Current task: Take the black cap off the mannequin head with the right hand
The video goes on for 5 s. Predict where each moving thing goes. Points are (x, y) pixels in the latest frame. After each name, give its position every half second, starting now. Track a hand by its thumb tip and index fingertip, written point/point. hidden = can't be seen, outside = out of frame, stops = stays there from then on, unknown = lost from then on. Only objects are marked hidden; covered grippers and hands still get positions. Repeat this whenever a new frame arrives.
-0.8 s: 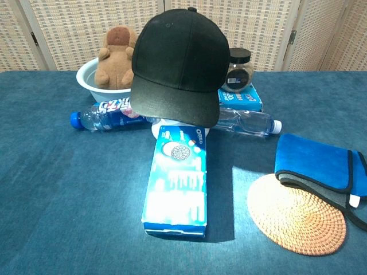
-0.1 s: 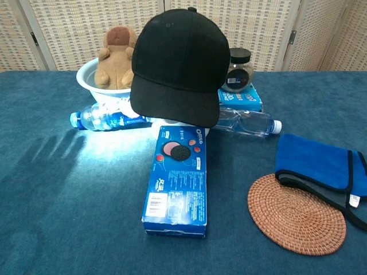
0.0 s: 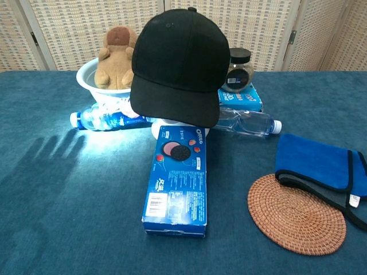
black baseball cap: (179, 68) (179, 68) (179, 68) (179, 68) (179, 68) (178, 61) (178, 48) (177, 37) (176, 30) (172, 18) (169, 8)
right robot hand: outside (295, 136)/(265, 98) (241, 138)/(209, 96) (213, 142)/(182, 102) (194, 133)/(165, 95) (183, 107)/(174, 97) (182, 74)/(175, 66) (182, 42)/(176, 36) (184, 16)/(179, 9) (189, 0)/(183, 0) outside

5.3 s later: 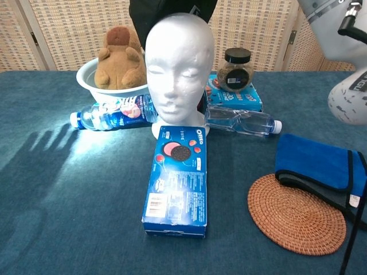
black baseball cap: (171, 2) (190, 0) (244, 3) (284, 13) (319, 30) (323, 55) (308, 74) (304, 89) (312, 101) (324, 115) (324, 115)
right robot hand: outside outside outside outside outside outside (346, 39)/(343, 28) (346, 92)/(337, 73) (353, 119)/(336, 82) outside outside

